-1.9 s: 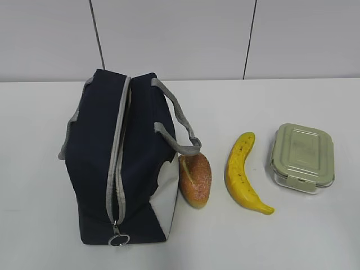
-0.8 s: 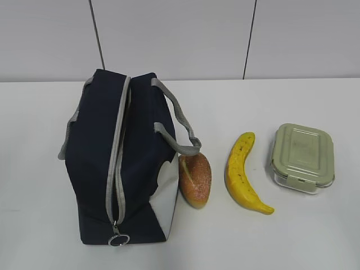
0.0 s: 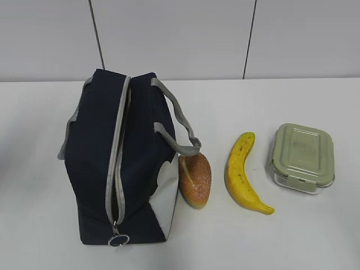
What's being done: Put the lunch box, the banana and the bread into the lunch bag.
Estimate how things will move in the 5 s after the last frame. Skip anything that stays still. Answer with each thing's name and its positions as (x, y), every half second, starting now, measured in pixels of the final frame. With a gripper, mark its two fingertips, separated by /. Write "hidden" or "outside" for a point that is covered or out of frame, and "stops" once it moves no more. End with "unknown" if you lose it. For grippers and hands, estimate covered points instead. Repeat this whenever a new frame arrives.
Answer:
robot's left gripper: outside (33, 91)/(57, 81) (77, 99)/(100, 91) (83, 111)/(101, 106) (93, 106)/(93, 106) (93, 106)/(93, 105) (92, 109)/(92, 109) stops
robot's right gripper: outside outside outside outside outside outside outside outside (329, 156)/(356, 160) (327, 146)/(348, 155) (323, 157)/(342, 168)

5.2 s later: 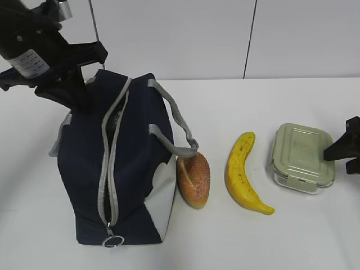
navy lunch bag: (118, 159) (118, 159) (118, 159) (118, 159) (118, 159) (121, 157) (129, 153) (133, 151) (135, 152) stops
green-lidded lunch box: (303, 159) (303, 159) (303, 159) (299, 157) (290, 153) (270, 130) (238, 83) (182, 70) (154, 99) (169, 117) (160, 126)
brown bread roll: (193, 179) (193, 179) (193, 179) (193, 179) (193, 179) (195, 180) (197, 180) (200, 180) (203, 180) (206, 180) (206, 180)
robot's left gripper: (90, 110)/(91, 110) (90, 110)/(90, 110) (90, 110)/(90, 110) (90, 110)/(90, 110) (90, 110)/(90, 110) (90, 110)/(90, 110) (105, 100)/(105, 100) (114, 95)/(114, 95) stops
robot's right gripper: (325, 158)/(344, 168) (322, 153)/(342, 166) (310, 155)/(333, 171) (301, 154)/(320, 171) (300, 154)/(313, 167) (290, 128)/(297, 143) (274, 77)/(279, 94) (199, 64)/(205, 85) (175, 97)/(186, 113) (184, 110)/(198, 123) (172, 127)/(187, 141)

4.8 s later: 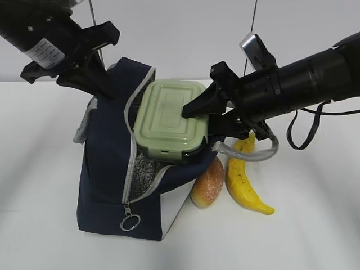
navy lunch bag: (138, 153) (135, 151) (133, 149) (132, 150) (132, 151) stops
green-lidded lunch box: (171, 121) (144, 134) (136, 141) (135, 144) (134, 151) (134, 157) (133, 160) stops
brown bread roll: (206, 180) (206, 180) (205, 180) (205, 180) (204, 180) (203, 181) (199, 181) stops
robot's left gripper: (114, 95)/(114, 95) (114, 95)/(114, 95) (113, 95)/(113, 95) (113, 96)/(113, 96) (112, 98)/(112, 98) (111, 99)/(111, 99) (107, 101)/(107, 101) stops
robot's right gripper: (184, 115)/(198, 129) (150, 131)/(165, 144) (143, 140)/(157, 152) (141, 146)/(154, 159) (136, 146)/(153, 163) (134, 133)/(148, 154) (163, 85)/(181, 104) (221, 130)/(241, 142) (241, 170)/(265, 178) (251, 157)/(278, 160) (235, 169)/(262, 169)

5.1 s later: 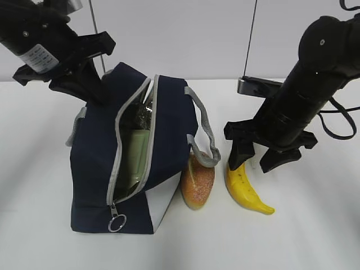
yellow banana: (242, 175) (242, 176) (243, 176) (250, 169) (271, 144) (209, 98) (157, 120) (150, 137) (135, 123) (136, 126) (137, 129)
robot's right gripper: (232, 167)/(259, 168) (221, 165)/(250, 165) (222, 168)/(250, 167) (226, 171)/(243, 170) (246, 145)/(262, 143) (192, 85)/(206, 90) (131, 102)/(147, 110) (133, 128)/(148, 135) (119, 98)/(133, 109) (117, 97)/(135, 111) (122, 111)/(147, 123)

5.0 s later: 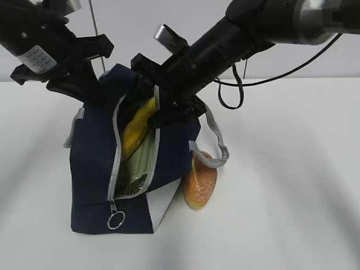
green-lidded lunch box: (134, 161) (131, 161) (129, 161) (129, 161) (128, 161) (128, 161) (126, 161) stops
brown bread roll: (200, 181) (199, 181) (198, 181) (197, 181) (197, 181) (197, 181) (197, 181) (196, 181) (199, 178) (225, 159) (255, 112)
robot's right gripper: (120, 111)/(144, 124) (151, 106)/(178, 111) (203, 143)/(231, 144) (216, 192)/(244, 190) (199, 198)/(231, 197) (194, 177)/(226, 178) (185, 165)/(217, 167) (182, 176)/(212, 178) (185, 176)/(206, 177) (216, 154)/(234, 156) (254, 111)/(273, 115)

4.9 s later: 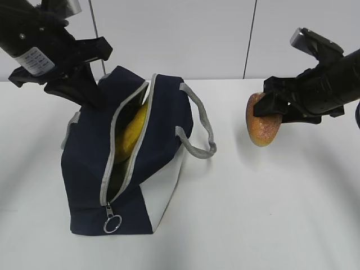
navy lunch bag: (124, 150) (124, 150) (126, 151) (128, 151) (127, 151) (127, 151) (126, 151) (126, 151) (126, 151) (151, 144) (191, 136)
yellow banana: (131, 132) (131, 132) (132, 133) (134, 133) (137, 131) (136, 130) (136, 130) (137, 130) (138, 129) (160, 118) (195, 109)
brown bread roll: (264, 120) (208, 72) (177, 98) (150, 126) (144, 141) (148, 141) (148, 140) (149, 140) (150, 140) (170, 131) (204, 123)
robot's left gripper: (102, 107)/(102, 107) (103, 107)/(103, 107) (104, 106)/(104, 106) (105, 106)/(105, 106) (105, 105)/(105, 105) (104, 107)/(104, 107) (104, 107)/(104, 107) (104, 107)/(104, 107) (104, 107)/(104, 107) (137, 88)/(137, 88) (176, 81)/(176, 81)
robot's right gripper: (253, 115)/(272, 119) (202, 62)/(216, 77) (147, 90)/(163, 105) (144, 107)/(165, 125) (136, 97)/(159, 118) (152, 91)/(177, 103) (168, 104)/(194, 112) (169, 118)/(195, 126) (177, 129)/(182, 131) (184, 115)/(184, 115) (220, 101)/(220, 101)

